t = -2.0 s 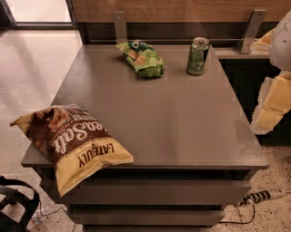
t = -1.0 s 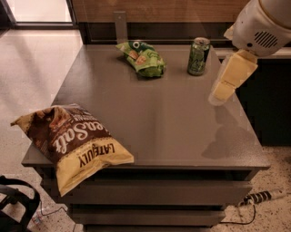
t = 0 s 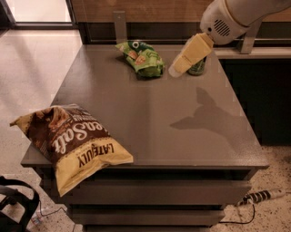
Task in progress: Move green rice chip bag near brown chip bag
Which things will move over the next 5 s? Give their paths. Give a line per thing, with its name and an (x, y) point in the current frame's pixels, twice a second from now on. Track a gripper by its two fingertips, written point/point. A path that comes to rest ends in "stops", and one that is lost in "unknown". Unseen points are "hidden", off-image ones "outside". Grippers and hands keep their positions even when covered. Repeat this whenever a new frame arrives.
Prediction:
green rice chip bag: (143, 59) (143, 59) (143, 59) (143, 59) (143, 59) (143, 59) (143, 59) (140, 60) (136, 62) stops
robot gripper with yellow fingers: (173, 73)/(203, 28) (164, 69)/(193, 27) (149, 63)/(176, 27) (136, 58)/(160, 30) (129, 60)/(151, 34) (127, 64)/(149, 40) (126, 67)/(147, 45) (125, 69)/(142, 50) (127, 69)/(135, 57) stops

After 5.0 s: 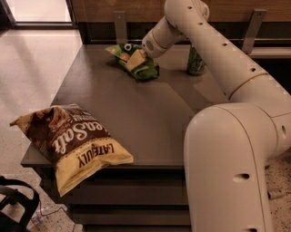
green rice chip bag: (136, 62) (137, 61) (138, 58) (150, 46) (161, 43) (173, 46) (184, 54) (188, 73) (180, 98) (174, 114) (174, 114)
robot gripper with yellow fingers: (128, 69)/(135, 58) (128, 68)/(135, 57) (130, 66)/(137, 54) (142, 56)/(148, 43) (153, 53)/(158, 40) (164, 56)/(169, 42) (175, 65)/(180, 50) (178, 85)/(183, 69) (172, 110)/(177, 93) (168, 127)/(173, 109) (167, 127)/(172, 109)

